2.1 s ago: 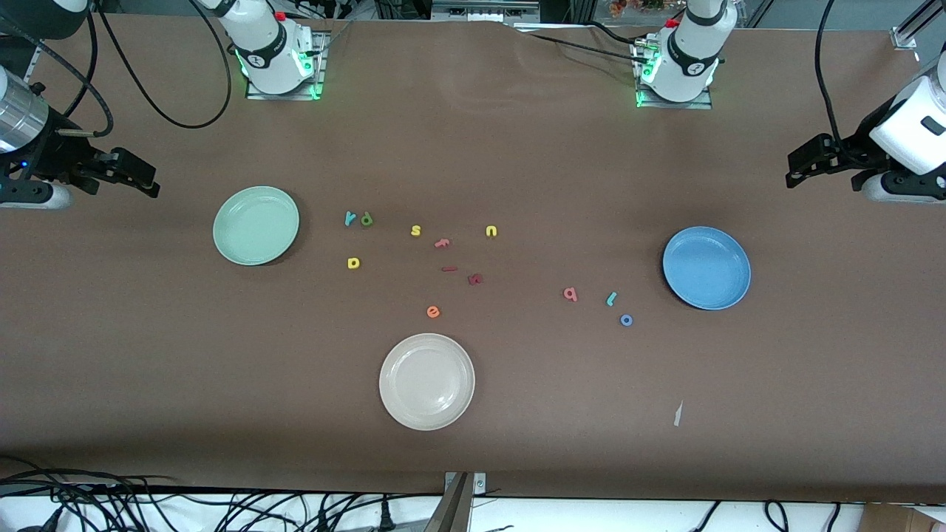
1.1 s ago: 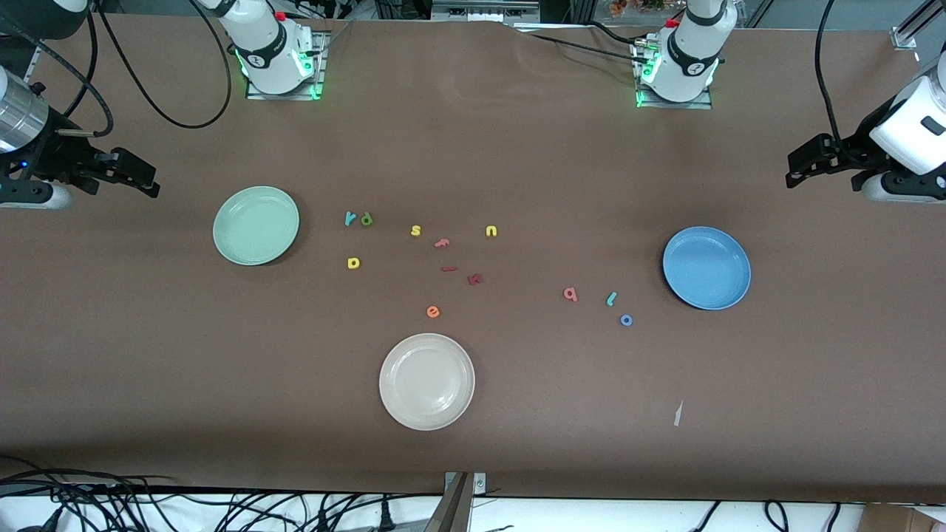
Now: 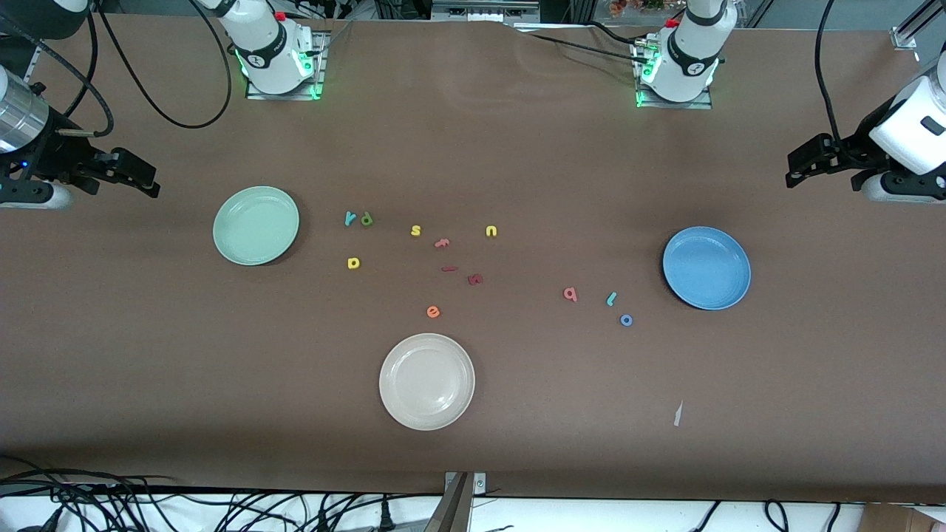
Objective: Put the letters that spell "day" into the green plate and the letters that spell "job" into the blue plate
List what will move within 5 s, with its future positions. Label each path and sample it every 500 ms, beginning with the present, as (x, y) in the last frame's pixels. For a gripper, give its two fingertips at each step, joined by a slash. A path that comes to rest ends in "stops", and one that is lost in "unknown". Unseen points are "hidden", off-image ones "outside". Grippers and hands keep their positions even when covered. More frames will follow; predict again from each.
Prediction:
robot's left gripper: (790, 181)/(849, 184) (788, 181)/(848, 184) (787, 181)/(847, 184) (787, 181)/(847, 184) (787, 181)/(846, 184) (787, 180)/(846, 184) (786, 180)/(846, 184) (781, 180)/(841, 184) (779, 179)/(838, 184) (776, 179)/(836, 184) (771, 179)/(828, 184)
robot's right gripper: (99, 190)/(154, 192) (99, 190)/(155, 192) (99, 189)/(155, 192) (99, 189)/(155, 192) (110, 190)/(165, 191) (199, 215)/(250, 210) (277, 261)/(320, 262) (335, 263)/(373, 271) (346, 261)/(374, 268) (350, 264)/(368, 268) (352, 265)/(363, 267)

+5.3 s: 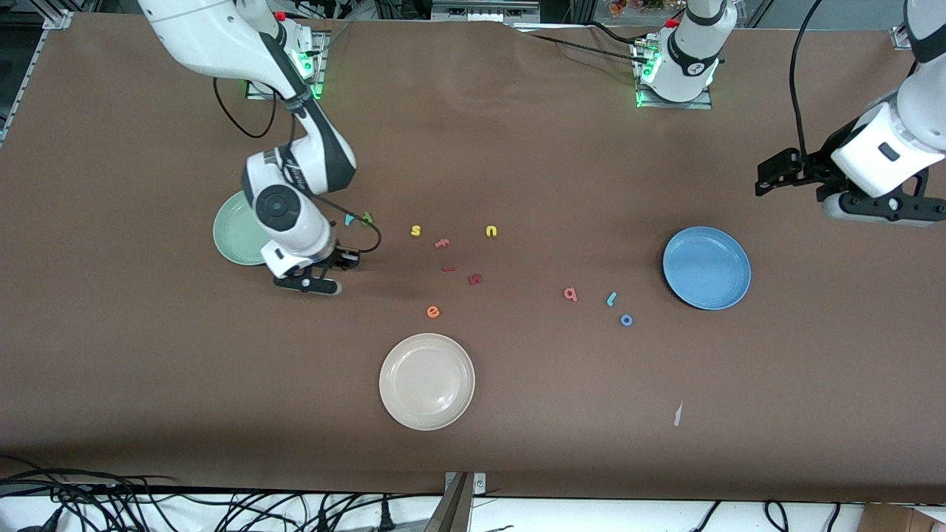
robot's left gripper: (759, 189)/(815, 194) (748, 201)/(802, 206) (709, 238)/(759, 245) (653, 258)/(699, 269) (617, 267)/(658, 278) (600, 287)/(638, 298) (591, 293)/(628, 305) (593, 290)/(629, 301) (598, 291)/(623, 298) (605, 294)/(615, 297) (620, 293)/(625, 294)
robot's right gripper: (330, 265)/(342, 266) (262, 246)/(274, 246) (235, 222)/(262, 221) (266, 215)/(304, 219) (324, 201)/(360, 211) (351, 204)/(380, 220) (359, 208)/(381, 223) (359, 216)/(374, 226) (363, 220)/(372, 226) (358, 219)/(368, 226) (287, 224)/(299, 229)

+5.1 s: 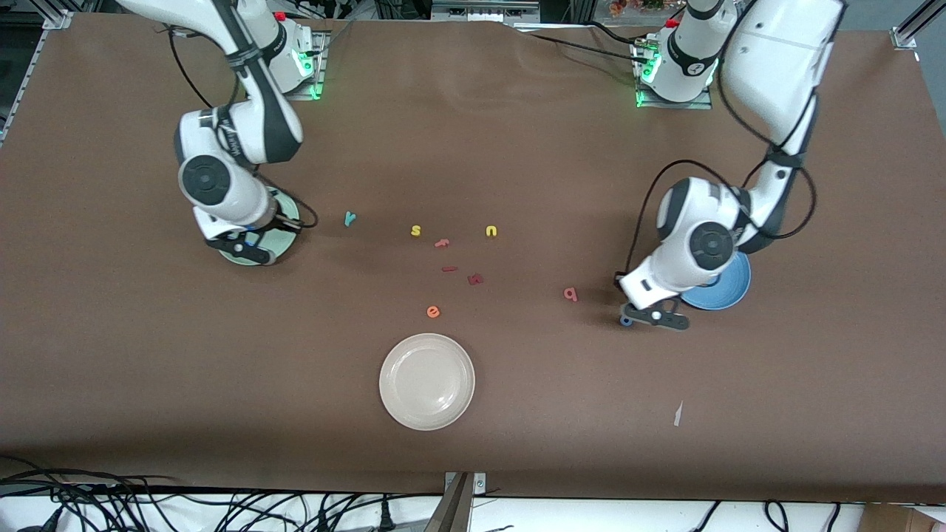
teal letter y: (350, 219) (350, 219) (350, 219) (350, 219) hidden hidden hidden (259, 233) stops
robot's left gripper: (629, 292)/(635, 293) (700, 271)/(710, 274) (679, 271)/(707, 281) (623, 289)/(650, 299) (614, 315)/(645, 325) (609, 313)/(638, 323) (610, 313)/(635, 321) (613, 315)/(626, 320) (626, 313)/(637, 317) (703, 276)/(715, 280) (683, 266)/(716, 279)
robot's right gripper: (275, 223)/(288, 228) (252, 215)/(272, 220) (278, 212)/(313, 223) (329, 210)/(361, 221) (336, 212)/(363, 222) (347, 217)/(355, 220) (327, 221)/(336, 224) (248, 224)/(262, 226) (219, 221)/(257, 224) (162, 210)/(210, 209) (105, 216)/(166, 212)

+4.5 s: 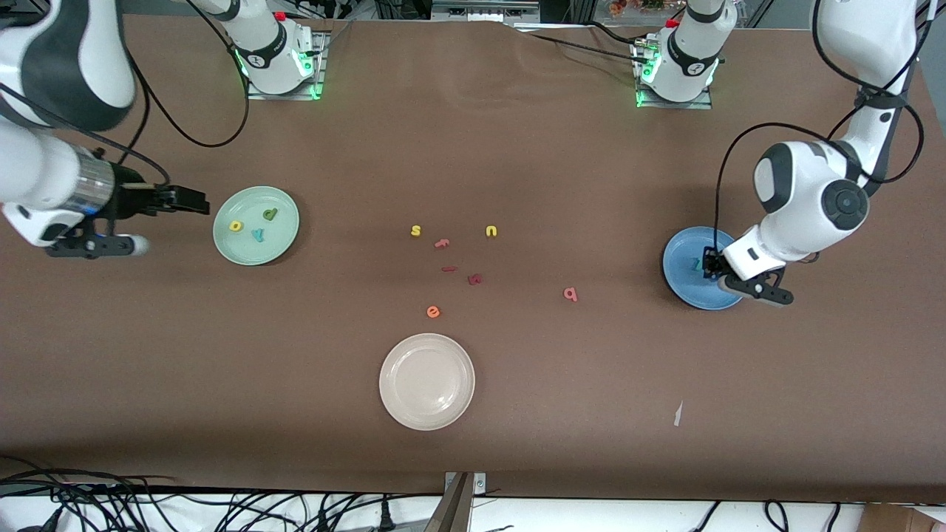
pink letter b: (569, 294) (569, 294) (569, 294) hidden hidden hidden hidden hidden hidden hidden (619, 315)
robot's left gripper: (706, 272)/(719, 276) (675, 267)/(709, 282) (591, 273)/(624, 287) (557, 279)/(589, 291) (557, 281)/(585, 291) (559, 285)/(579, 292) (559, 289)/(579, 296) (564, 293)/(577, 297) (577, 302)/(590, 306) (654, 290)/(668, 293) (669, 270)/(687, 274)
robot's right gripper: (155, 210)/(203, 209) (100, 219)/(161, 215) (81, 194)/(136, 192) (86, 190)/(142, 187) (88, 190)/(144, 187) (85, 191)/(142, 188) (81, 191)/(138, 190) (87, 181)/(142, 185) stops

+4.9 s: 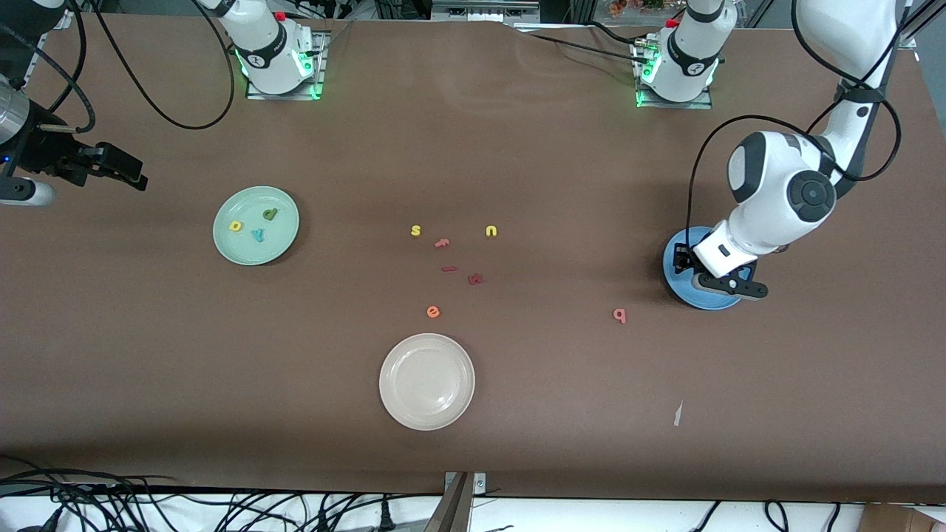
pink letter b: (619, 315) (619, 315) (619, 315) (619, 315) hidden hidden hidden hidden (709, 273) stops
robot's left gripper: (676, 269)/(693, 272) (618, 289)/(642, 293) (600, 306)/(624, 309) (604, 309)/(628, 312) (603, 311)/(625, 313) (609, 312)/(620, 314) (651, 306)/(663, 307) (714, 255)/(727, 258) (708, 243)/(742, 250) (731, 220)/(777, 230) (788, 166)/(844, 178)

